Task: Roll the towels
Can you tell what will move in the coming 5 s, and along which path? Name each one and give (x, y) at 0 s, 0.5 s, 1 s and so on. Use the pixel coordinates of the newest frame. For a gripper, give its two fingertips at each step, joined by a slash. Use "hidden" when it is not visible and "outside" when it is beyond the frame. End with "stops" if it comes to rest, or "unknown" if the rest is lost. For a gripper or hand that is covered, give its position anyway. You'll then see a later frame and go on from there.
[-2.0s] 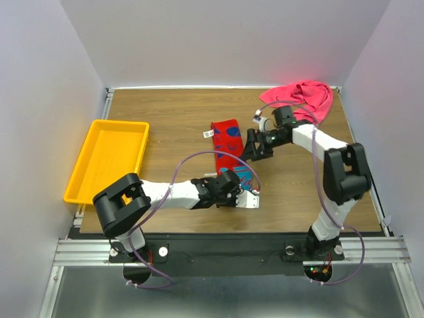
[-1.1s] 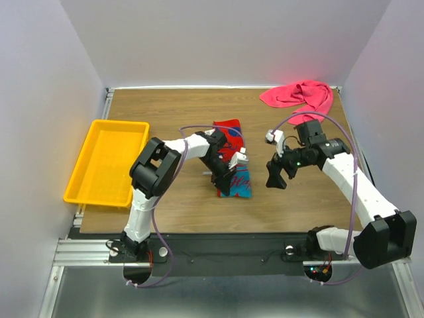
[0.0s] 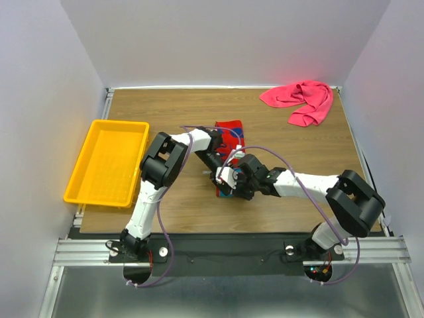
red and blue patterned towel: (232, 159) (237, 167) (235, 162) (236, 166) (236, 166) (235, 166) (230, 162) (227, 161) (224, 165) (222, 166) (221, 167)
robot's left gripper: (228, 194)/(229, 195) (224, 178)/(225, 184) (193, 152)/(200, 166) (214, 185)/(212, 204) (224, 187)/(220, 202) (224, 196)/(223, 198) (226, 195)/(225, 197) (227, 193)/(227, 194) (225, 197)/(225, 198) (222, 197)/(222, 197) (216, 193)/(216, 194)
robot's right gripper: (236, 195)/(236, 190) (235, 202)/(235, 202) (232, 195)/(232, 195) (231, 200)/(231, 200) (231, 199)/(231, 199) (231, 195)/(232, 196) (252, 157)/(258, 151) (255, 180)/(261, 162) (239, 195)/(242, 175) (232, 202)/(231, 184) (225, 196)/(225, 195)

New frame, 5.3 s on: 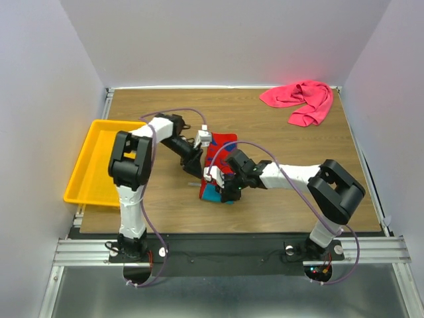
red and blue patterned towel: (219, 168) (219, 173) (218, 173) (217, 173) (217, 172) (215, 170) (213, 169) (212, 173) (212, 177) (212, 179) (210, 179)
robot's left gripper: (202, 171)/(202, 177) (169, 157)/(174, 173) (198, 187)/(196, 207) (211, 195)/(207, 210) (211, 201)/(211, 202) (212, 196)/(212, 197) (213, 191)/(213, 191) (210, 192)/(210, 193) (205, 189)/(206, 191) (175, 162)/(178, 172) (193, 183)/(194, 202)
robot's right gripper: (221, 201)/(221, 200) (218, 205)/(218, 204) (216, 204)/(216, 204) (215, 204)/(216, 204) (219, 196)/(221, 197) (242, 158)/(249, 153) (232, 192)/(237, 176) (220, 199)/(219, 187) (215, 199)/(215, 197) (218, 206)/(218, 204) (214, 205)/(214, 204)

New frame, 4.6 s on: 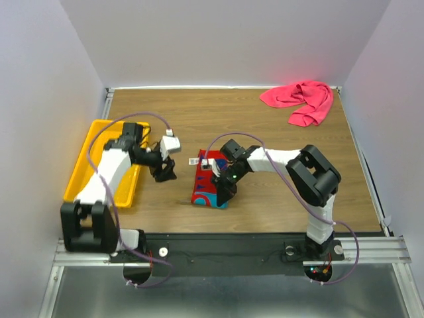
red and blue patterned towel: (211, 179) (210, 180) (210, 180) (206, 177) (201, 170) (199, 170) (200, 170) (206, 173) (214, 180) stops
robot's left gripper: (173, 163)/(177, 177) (197, 184)/(197, 204) (204, 195)/(203, 202) (202, 197)/(201, 199) (200, 188)/(200, 190) (200, 188)/(200, 189) (199, 187)/(200, 188) (178, 151)/(183, 165) (188, 169)/(193, 192) (210, 185)/(208, 207) (211, 194)/(211, 199)
robot's right gripper: (217, 205)/(217, 204) (214, 204)/(215, 204) (215, 203)/(215, 203) (222, 188)/(226, 189) (230, 177)/(235, 166) (214, 194)/(215, 173) (206, 186)/(206, 184) (210, 192)/(210, 191) (218, 197)/(218, 197) (217, 199)/(217, 199) (218, 195)/(221, 196)

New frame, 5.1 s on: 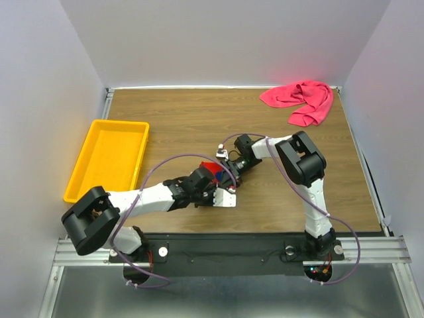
red and blue patterned towel: (215, 182) (215, 178) (214, 177) (212, 180) (211, 181) (209, 181) (210, 188) (209, 192) (211, 191) (216, 192) (218, 192)
robot's left gripper: (211, 194)/(211, 199) (213, 188)/(213, 191) (214, 187)/(215, 189) (213, 189)/(213, 190) (210, 190)/(211, 191) (202, 180)/(203, 183) (170, 162)/(175, 173) (200, 184)/(197, 206) (206, 194)/(204, 200) (210, 198)/(209, 205) (214, 196)/(213, 201)
robot's right gripper: (219, 193)/(222, 195) (228, 176)/(234, 178) (239, 169)/(247, 158) (225, 191)/(227, 171) (216, 194)/(216, 186) (215, 193)/(215, 192) (214, 198)/(215, 198) (214, 200)/(215, 200) (217, 200)/(217, 200) (234, 166)/(239, 162) (251, 167)/(257, 153)

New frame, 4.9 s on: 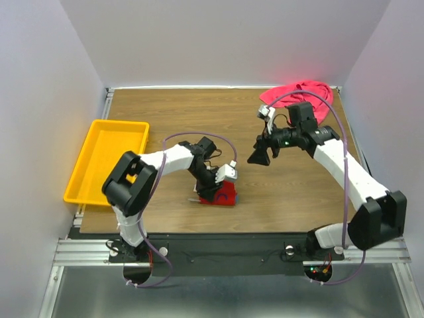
red and blue patterned towel: (218, 192) (217, 191) (214, 194) (213, 195) (213, 194) (213, 196) (214, 198) (215, 197) hidden (208, 184) (172, 150)
robot's left gripper: (214, 197)/(213, 202) (213, 196)/(213, 198) (210, 200)/(211, 201) (210, 199)/(210, 200) (206, 192)/(207, 194) (177, 158)/(181, 166) (184, 161)/(187, 184) (214, 184)/(209, 206) (213, 189)/(211, 200) (211, 197)/(210, 202) (179, 150)/(182, 154)
robot's right gripper: (247, 160)/(253, 147) (238, 192)/(241, 173) (219, 202)/(220, 182) (219, 205)/(218, 192) (216, 199)/(217, 196) (219, 203)/(219, 200) (218, 201)/(218, 199) (218, 199)/(218, 199) (218, 199)/(218, 199) (226, 186)/(228, 187) (247, 168)/(251, 167)

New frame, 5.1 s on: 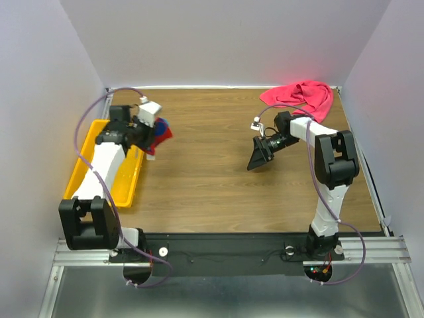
red and blue patterned towel: (156, 135) (103, 134) (106, 138) (104, 135) (103, 134) stops
robot's left gripper: (152, 138)/(156, 140) (99, 139)/(104, 139) (100, 143)/(105, 143) (98, 139)/(103, 139) (96, 138)/(100, 138) (93, 138)/(103, 138) (88, 138)/(106, 138) (80, 119)/(102, 121) (114, 86)/(139, 96) (149, 112)/(169, 123) (146, 111)/(167, 122)
robot's right gripper: (247, 169)/(251, 167) (249, 173)/(253, 172) (249, 174)/(254, 173) (250, 175)/(255, 173) (250, 175)/(255, 173) (250, 176)/(255, 174) (251, 176)/(255, 175) (251, 174)/(255, 172) (272, 136)/(284, 133) (288, 114)/(306, 112) (295, 120)/(296, 120)

